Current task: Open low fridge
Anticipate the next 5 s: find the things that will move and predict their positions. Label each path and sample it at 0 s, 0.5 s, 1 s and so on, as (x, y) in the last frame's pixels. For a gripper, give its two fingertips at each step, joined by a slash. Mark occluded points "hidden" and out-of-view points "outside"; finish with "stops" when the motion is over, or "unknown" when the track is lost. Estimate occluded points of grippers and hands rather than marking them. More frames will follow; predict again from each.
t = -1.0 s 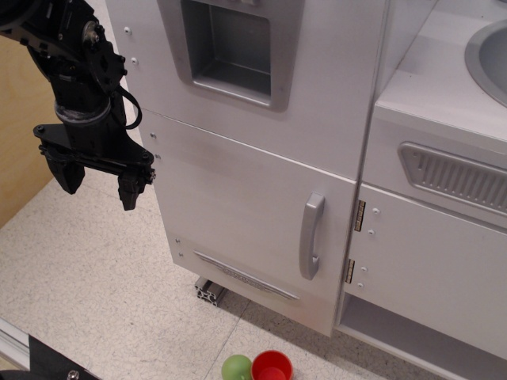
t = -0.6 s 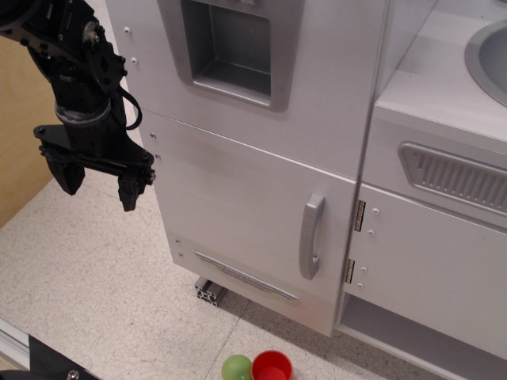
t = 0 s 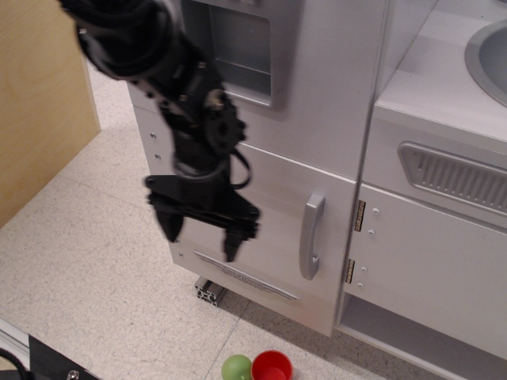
white lower fridge door: (249, 222) (249, 222) (249, 222) (247, 224) (241, 232) (219, 249) (215, 253) (212, 254) (208, 256) (161, 269) (104, 275)
black robot gripper: (172, 241)/(230, 261) (241, 238)/(298, 260) (262, 222)/(318, 243) (280, 231)/(309, 243) (270, 253)/(287, 259) (200, 240)/(232, 258) (194, 182)/(253, 203) (225, 195)/(284, 215) (236, 234)/(290, 256) (177, 256)/(228, 279) (116, 263)/(163, 290)

